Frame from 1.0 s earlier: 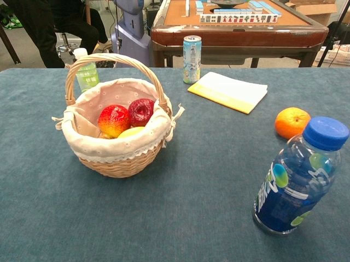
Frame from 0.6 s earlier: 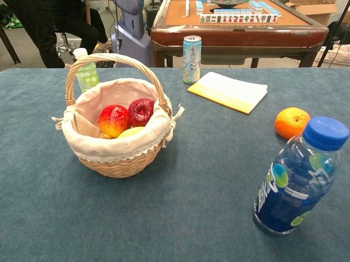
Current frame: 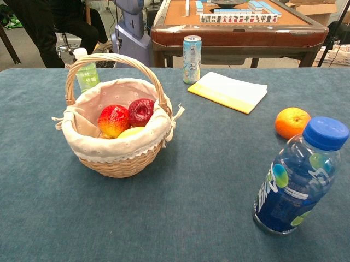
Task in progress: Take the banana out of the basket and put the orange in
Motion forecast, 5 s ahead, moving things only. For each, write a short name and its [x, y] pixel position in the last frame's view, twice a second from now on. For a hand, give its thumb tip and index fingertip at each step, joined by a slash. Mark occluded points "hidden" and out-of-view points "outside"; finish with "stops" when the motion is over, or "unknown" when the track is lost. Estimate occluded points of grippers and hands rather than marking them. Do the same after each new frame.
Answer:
wicker basket with fruit: [118, 122] [118, 122] [118, 122] [118, 122] [118, 122] [118, 121] [132, 103] [175, 92] [196, 106] [201, 110] [201, 110]
left robot hand: outside outside [10, 83]/[39, 22] [58, 86]/[86, 32] [93, 96]/[114, 60] [116, 93]/[120, 70] [147, 65]/[141, 42] [193, 51]/[184, 28] [221, 68]/[216, 45] [205, 74]/[211, 44] [135, 48]/[143, 14]

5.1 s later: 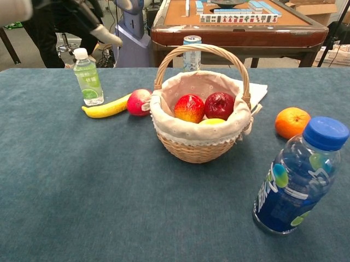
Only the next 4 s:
orange: [293, 123] [293, 123] [293, 123] [293, 123] [287, 105] [244, 67] [224, 56] [213, 76] [209, 82]
left robot hand: [121, 43]/[130, 8] [19, 57]/[35, 14] outside outside outside outside outside outside outside
right robot hand: outside outside [349, 124]/[310, 85] [308, 129]/[278, 102] [295, 117]/[272, 92] [252, 79]/[231, 52] [234, 68]/[211, 35] [235, 71]/[210, 38] [270, 59]/[243, 24]

